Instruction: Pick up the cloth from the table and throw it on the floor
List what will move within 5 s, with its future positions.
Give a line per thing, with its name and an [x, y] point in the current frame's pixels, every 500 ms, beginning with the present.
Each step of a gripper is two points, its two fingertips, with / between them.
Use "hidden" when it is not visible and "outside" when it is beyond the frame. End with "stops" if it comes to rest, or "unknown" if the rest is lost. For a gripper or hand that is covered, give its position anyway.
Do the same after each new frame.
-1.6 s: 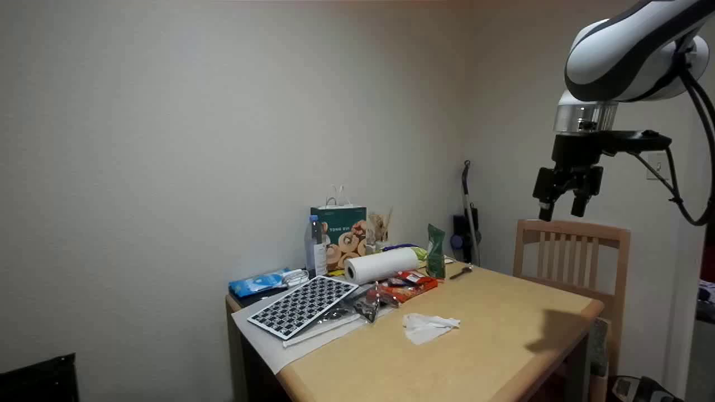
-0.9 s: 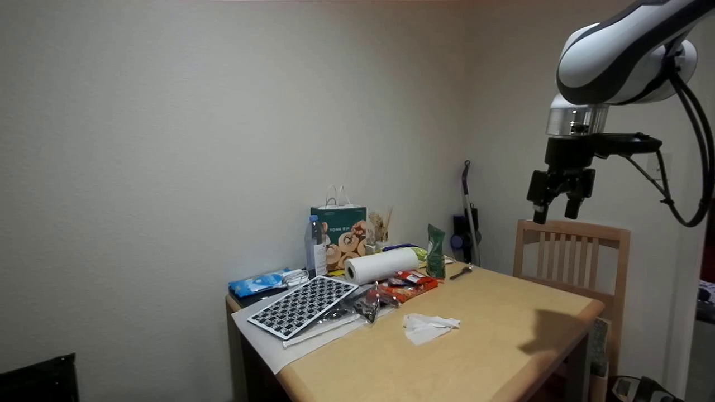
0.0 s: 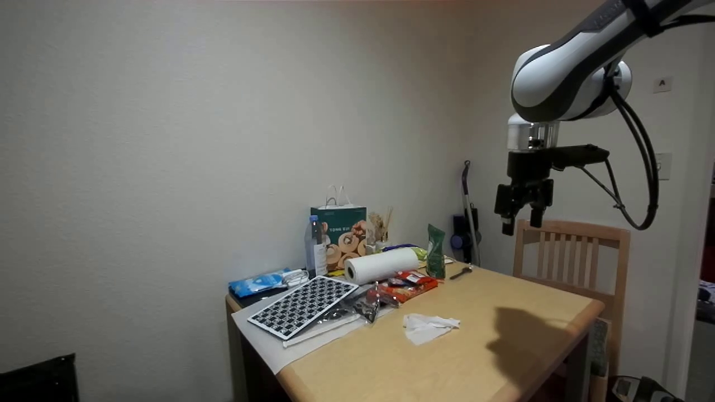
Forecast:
gripper: [535, 227]/[509, 235] [492, 233]/[469, 242] [478, 238]/[456, 247] [469, 265]/[449, 276] [460, 282]/[443, 295] [457, 288]/[441, 301] [451, 305]/[435, 318] [449, 307]/[432, 320] [440, 309]/[425, 324] [436, 319]/[430, 327] [436, 323]/[435, 324]

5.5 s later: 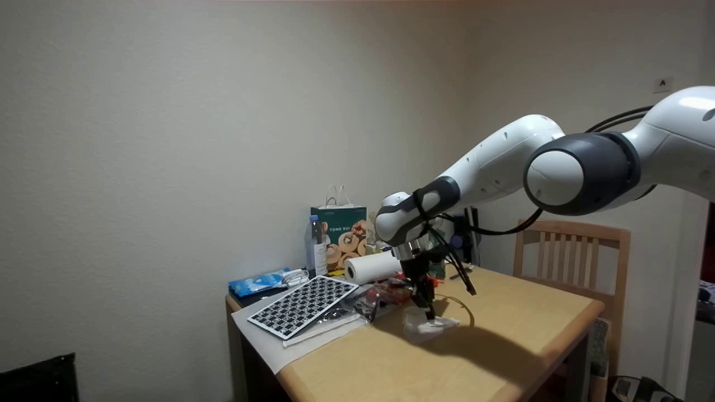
white cloth: [427, 324] [427, 326] [427, 326] [427, 326] [427, 326] [427, 326] [416, 319] [404, 312] [395, 313] [387, 322] [368, 355]
gripper: [433, 317]/[432, 318] [403, 297]/[402, 299] [406, 299]/[402, 303] [428, 305]/[416, 315] [432, 307]/[417, 320] [428, 317]/[418, 325] [422, 324]/[419, 325] [409, 314]/[408, 315] [386, 304]/[385, 305] [382, 317]/[382, 318] [365, 358]/[364, 359]

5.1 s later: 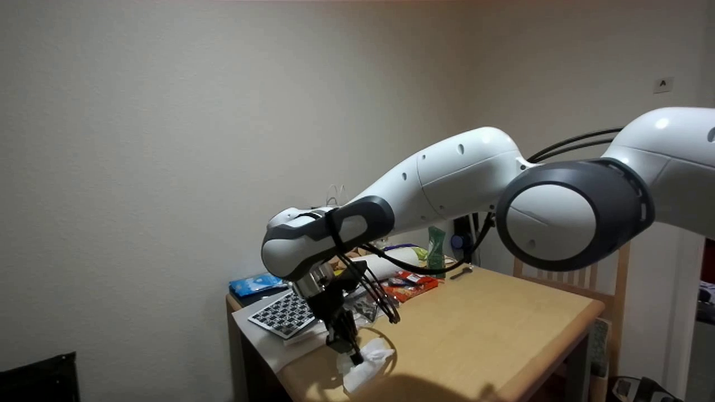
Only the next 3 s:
white cloth: [363, 364] [340, 373] [317, 382] [298, 392] [296, 398] [295, 400] hidden
gripper: [360, 360]/[360, 361] [354, 359]/[354, 360] [300, 390]/[300, 392] [293, 397]/[293, 398] outside outside [278, 393]/outside

